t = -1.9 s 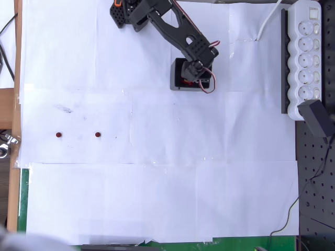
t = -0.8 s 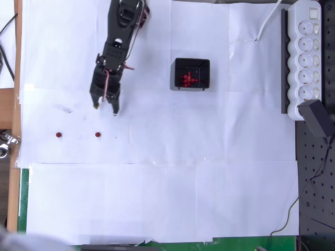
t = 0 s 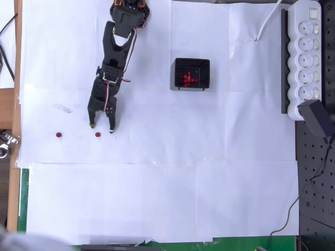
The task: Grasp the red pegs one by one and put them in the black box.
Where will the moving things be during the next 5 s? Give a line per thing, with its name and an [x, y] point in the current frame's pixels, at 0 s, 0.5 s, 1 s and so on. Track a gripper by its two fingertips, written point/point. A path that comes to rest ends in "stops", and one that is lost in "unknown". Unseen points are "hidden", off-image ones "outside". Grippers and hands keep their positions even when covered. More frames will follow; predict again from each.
red peg: [98, 135] [98, 135] [98, 135] [98, 135] [98, 130] [156, 95] [190, 76] [189, 74] [185, 73] stops
black gripper: [92, 127]/[111, 132] [92, 131]/[111, 137] [93, 133]/[106, 137] [93, 134]/[102, 137] [94, 129]/[103, 131] [151, 96]/[160, 95] [186, 75]/[195, 76] [152, 81]/[165, 85] [113, 90]/[130, 95] [79, 103]/[96, 112] [62, 118]/[78, 129]

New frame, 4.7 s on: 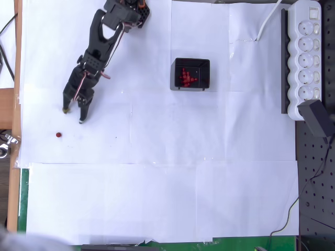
red peg: [59, 135] [59, 135] [59, 135] [59, 135] [59, 135] [59, 135] [59, 129] [133, 90] hidden hidden hidden
black gripper: [65, 112]/[81, 123] [59, 124]/[75, 135] [55, 129]/[70, 139] [53, 131]/[68, 141] [53, 132]/[66, 140] [53, 132]/[62, 138] [55, 127]/[63, 131] [129, 89]/[138, 90] [152, 82]/[161, 84] [174, 76]/[184, 77] [148, 72]/[157, 73]

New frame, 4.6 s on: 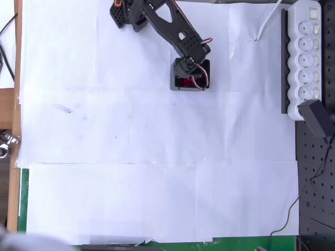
black gripper: [178, 75]/[188, 76] [141, 72]/[149, 73] [121, 67]/[127, 68] [124, 60]/[130, 62] stops

